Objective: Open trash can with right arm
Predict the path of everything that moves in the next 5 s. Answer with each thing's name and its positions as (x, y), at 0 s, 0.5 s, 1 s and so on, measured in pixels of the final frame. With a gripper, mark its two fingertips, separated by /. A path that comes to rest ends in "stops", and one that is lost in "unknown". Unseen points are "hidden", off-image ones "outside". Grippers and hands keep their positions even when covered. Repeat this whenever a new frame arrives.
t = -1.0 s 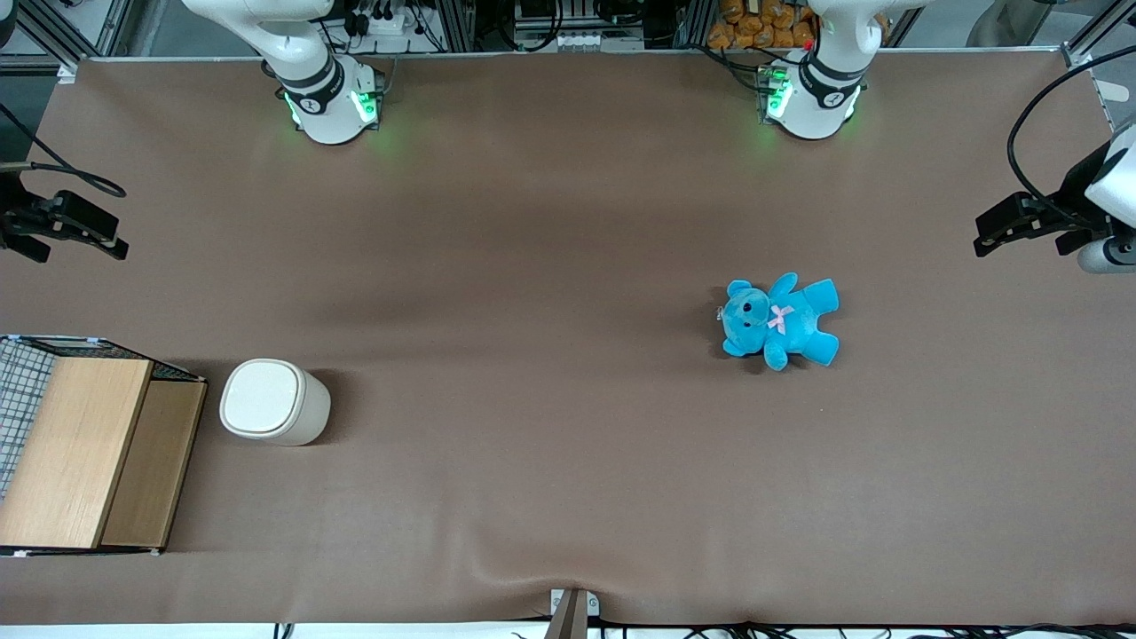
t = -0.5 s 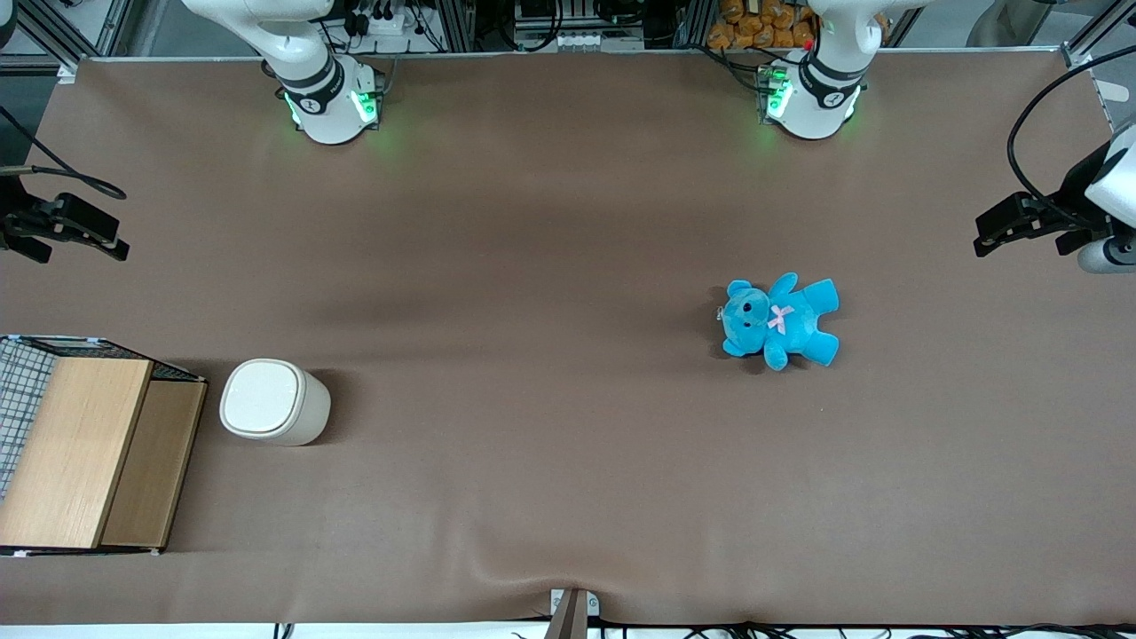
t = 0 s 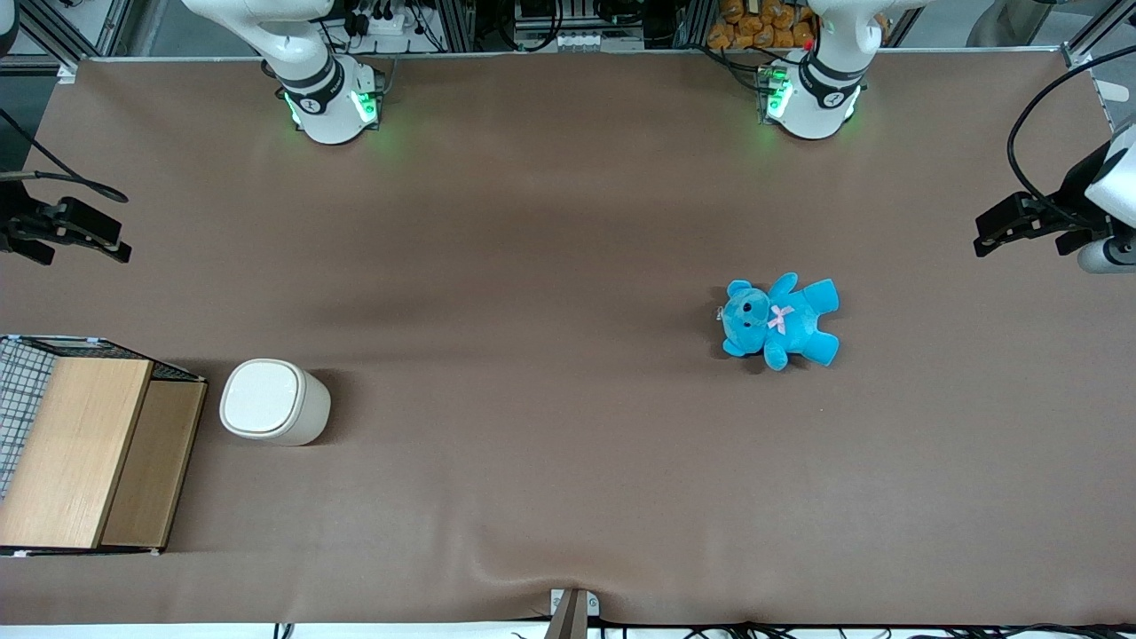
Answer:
gripper: (57, 260)/(127, 257) (81, 271)/(148, 268) (127, 317)/(175, 315) (179, 348)/(184, 347) (206, 373)/(207, 373) (217, 387)/(217, 387) (226, 395)/(227, 395) (232, 393)/(232, 393) (233, 396)/(233, 396) (237, 396)/(238, 396) (230, 388)/(230, 388)

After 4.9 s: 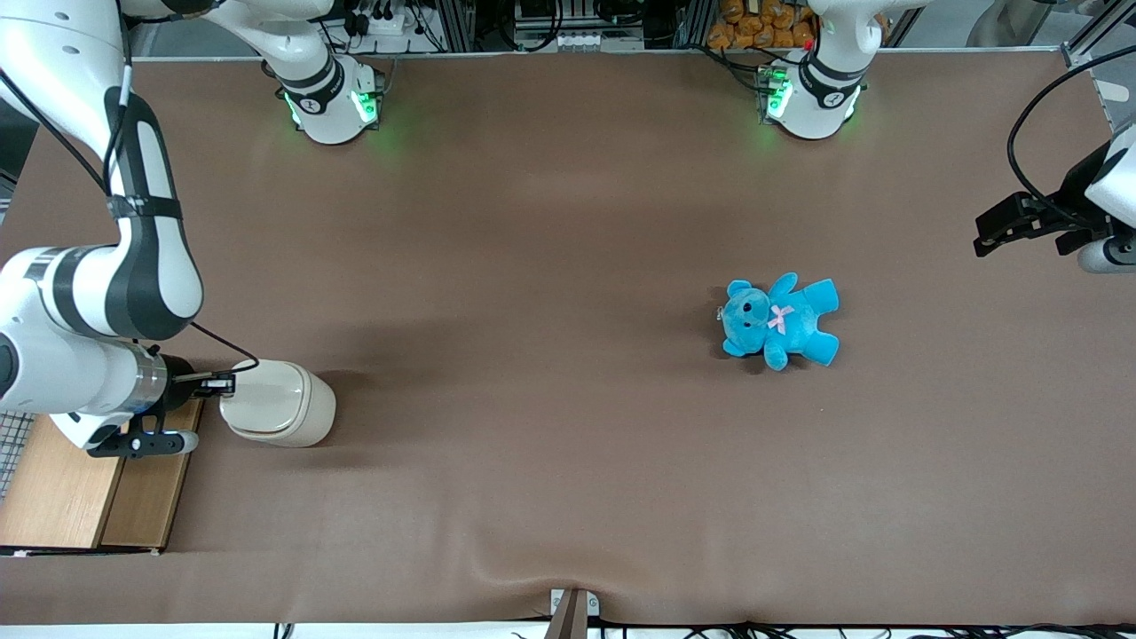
gripper: (230, 390)/(231, 390) (227, 373)/(230, 373) (214, 367)/(251, 365) (163, 345)/(221, 344) (74, 288)/(139, 288) (61, 229)/(126, 229) (59, 214)/(124, 214) (43, 223)/(112, 225) stops

